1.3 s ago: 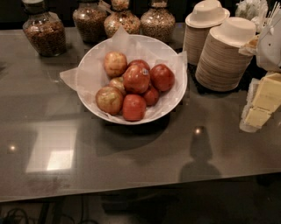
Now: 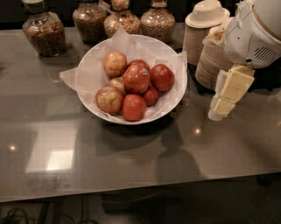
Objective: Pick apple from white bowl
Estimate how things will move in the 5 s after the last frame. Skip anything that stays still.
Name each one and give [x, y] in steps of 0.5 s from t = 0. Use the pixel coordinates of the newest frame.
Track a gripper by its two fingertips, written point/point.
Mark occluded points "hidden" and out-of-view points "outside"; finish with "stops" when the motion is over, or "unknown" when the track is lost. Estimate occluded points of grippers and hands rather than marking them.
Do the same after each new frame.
robot gripper: [214, 117]/[204, 42] [209, 115]/[201, 41] [193, 108]/[187, 38] [177, 103]/[168, 45] [165, 101]/[155, 51] [158, 101]/[148, 53] [151, 99]/[143, 53] [146, 96]/[138, 53] [141, 94]/[135, 55] [137, 93]/[132, 60] [136, 92]/[131, 62]

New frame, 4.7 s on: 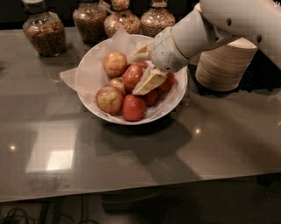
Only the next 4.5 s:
red apple with sticker: [136, 79] [136, 78] [137, 77] [137, 77] [136, 77] [135, 77] [133, 73] [131, 68] [133, 64] [141, 71]
robot gripper: [136, 93]/[130, 61] [136, 92]/[131, 63] [136, 92]/[132, 64] [136, 92]/[131, 64] [135, 92]/[130, 65] [135, 92]/[130, 63] [133, 89]/[128, 58] [131, 85]/[126, 52] [133, 82]/[126, 45] [142, 91]/[132, 49]

